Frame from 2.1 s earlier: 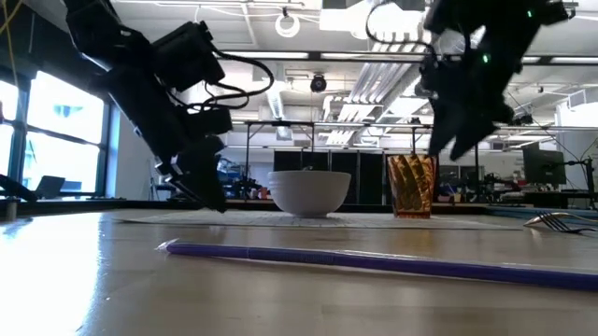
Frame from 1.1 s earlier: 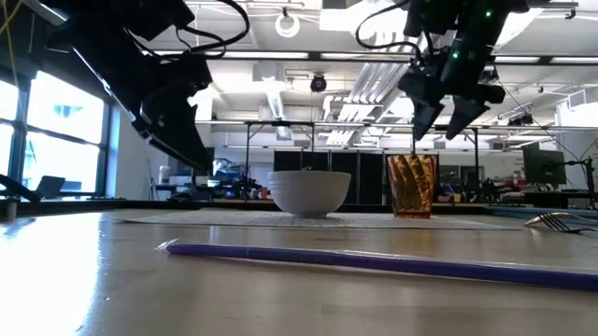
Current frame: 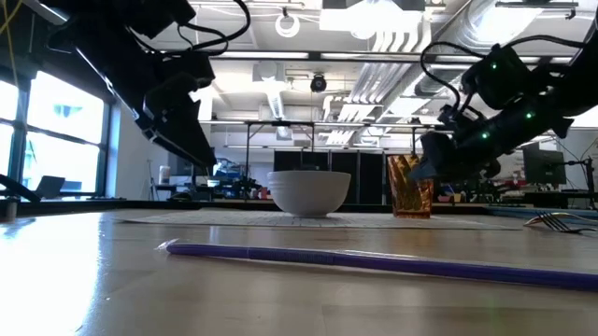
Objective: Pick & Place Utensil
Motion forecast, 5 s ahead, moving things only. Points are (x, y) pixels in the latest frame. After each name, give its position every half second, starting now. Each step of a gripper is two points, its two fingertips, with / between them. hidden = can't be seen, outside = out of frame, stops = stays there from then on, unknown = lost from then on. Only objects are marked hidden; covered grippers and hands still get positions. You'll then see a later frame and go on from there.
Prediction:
amber textured cup: (411, 186) (404, 186) (394, 183) (390, 175) (390, 178) (390, 182) (391, 186) stops
robot's left gripper: (207, 166)/(214, 164) (219, 158)/(225, 154) (217, 159)/(223, 156) (225, 153)/(231, 148) (234, 141)/(240, 136) (248, 132)/(255, 129) (249, 136)/(256, 134) (243, 128)/(250, 124) (223, 113)/(229, 109) stops
robot's right gripper: (406, 178)/(431, 181) (394, 186)/(419, 187) (374, 195)/(399, 194) (366, 186)/(390, 184) (375, 188)/(400, 187) (373, 190)/(397, 190) (372, 197)/(398, 195) (383, 198)/(409, 196) (411, 196)/(436, 193) (454, 190)/(486, 199) (521, 190)/(567, 195)

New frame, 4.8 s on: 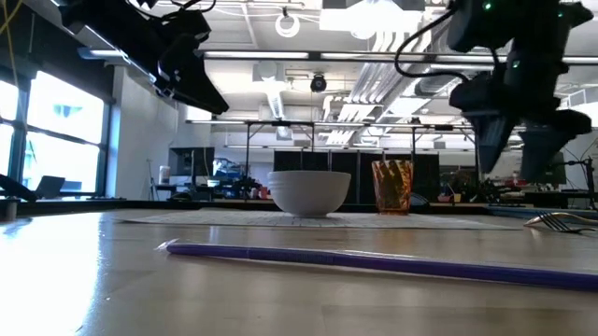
fork with blue handle: (574, 226) (574, 226) (573, 226) (570, 219) (505, 176) (399, 135) (364, 149) (330, 163) (316, 166) (315, 146) (314, 128)
robot's left gripper: (223, 112)/(228, 109) (221, 114)/(226, 111) (217, 119)/(222, 116) (215, 121)/(220, 117) (194, 106)/(200, 101) (190, 105)/(197, 99) (178, 97)/(185, 89) (179, 95)/(186, 87) (179, 96)/(186, 88) (183, 91)/(190, 82) (195, 75)/(202, 65)
robot's right gripper: (484, 177)/(522, 184) (564, 217)/outside (591, 249)/outside (593, 247)/(594, 247) (515, 181)/(516, 181) (350, 131)/(350, 131) (319, 167)/(320, 167) (312, 167)/(313, 167) (308, 169)/(309, 169) (311, 158)/(311, 159) (304, 119)/(304, 119)

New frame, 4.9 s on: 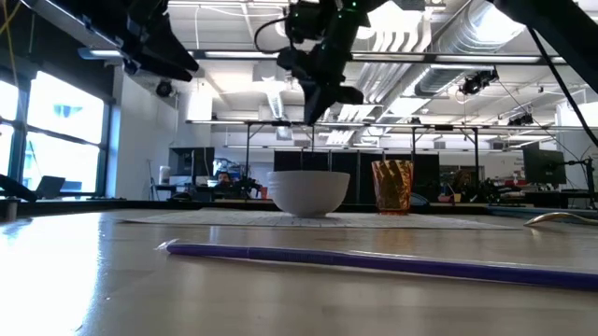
fork with blue handle: (314, 122) (316, 149) (316, 164) (320, 179) stops
robot's right gripper: (306, 125)/(306, 125) (319, 155)/(319, 155) (314, 167)/(314, 167) (305, 184)/(306, 184) (302, 183)/(306, 184) (339, 119)/(347, 120) (434, 127)/(439, 124) (555, 182)/(562, 174) (573, 222)/(584, 208) (559, 225)/(563, 216) (553, 231)/(554, 220)

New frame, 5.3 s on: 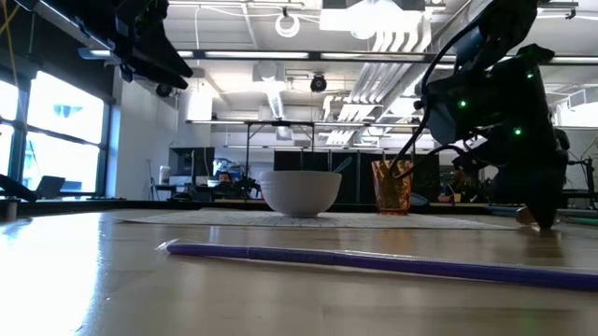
spoon with green handle: (561, 218) (491, 156) (422, 93) (326, 104) (312, 140) (301, 170) (301, 171) (300, 165) (300, 166) (302, 169) (308, 180)
robot's right gripper: (545, 228)/(546, 223) (520, 195)/(521, 194) (382, 107)/(382, 107) (302, 111)/(302, 111) (285, 159)/(286, 160) (284, 177)/(285, 178) (286, 178)/(287, 179) (285, 172)/(287, 173) (287, 174)/(289, 175) (290, 176)/(292, 178) (291, 178)/(294, 180)

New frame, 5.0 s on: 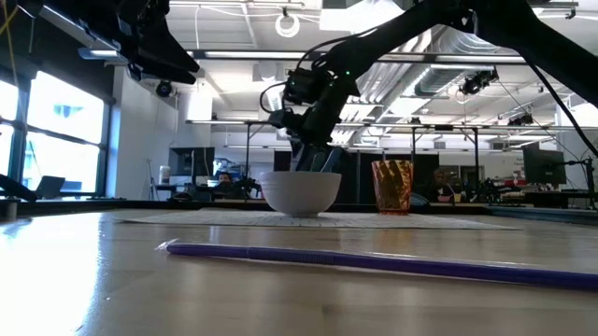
wrapped purple straw: (383, 263) (383, 263) (383, 263) (383, 263) (383, 263) (383, 263) (378, 260) (368, 205) (354, 115) (347, 54) (366, 86)
robot's left gripper: (197, 80)/(200, 69) (196, 80)/(200, 69) (191, 88)/(194, 78) (183, 94)/(184, 86) stops
robot's right gripper: (291, 178)/(294, 180) (292, 167)/(296, 169) (286, 124)/(290, 125) (247, 135)/(249, 138) (224, 176)/(231, 181) (252, 194)/(259, 196) (286, 278)/(293, 272) (293, 279)/(294, 278) (279, 53)/(279, 53) (304, 30)/(305, 30) (355, 43)/(356, 43)

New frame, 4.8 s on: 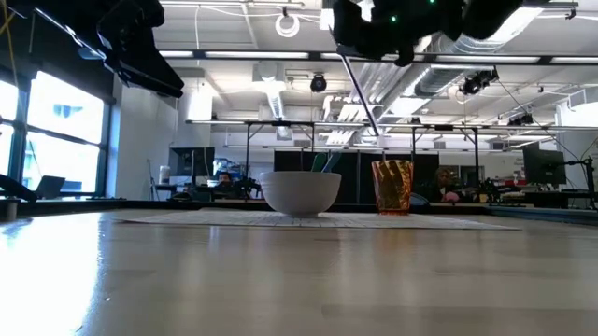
wrapped purple straw: (355, 84) (381, 89) (389, 136) (382, 150) (375, 163) stops
robot's left gripper: (183, 94)/(184, 86) (183, 94)/(184, 86) (183, 94)/(184, 86) (183, 94)/(184, 86) (183, 94)/(184, 86) (183, 94)/(184, 86) (183, 94)/(184, 86) (183, 94)/(184, 86) (183, 94)/(184, 86) (183, 94)/(184, 86) (195, 92)/(189, 76)
robot's right gripper: (336, 48)/(337, 49) (375, 55)/(375, 55) (377, 91)/(378, 91) (373, 114)/(375, 114) (370, 100)/(375, 101) (358, 42)/(361, 46) outside/(354, 7) outside outside (428, 13)/(423, 20) (460, 91)/(454, 96)

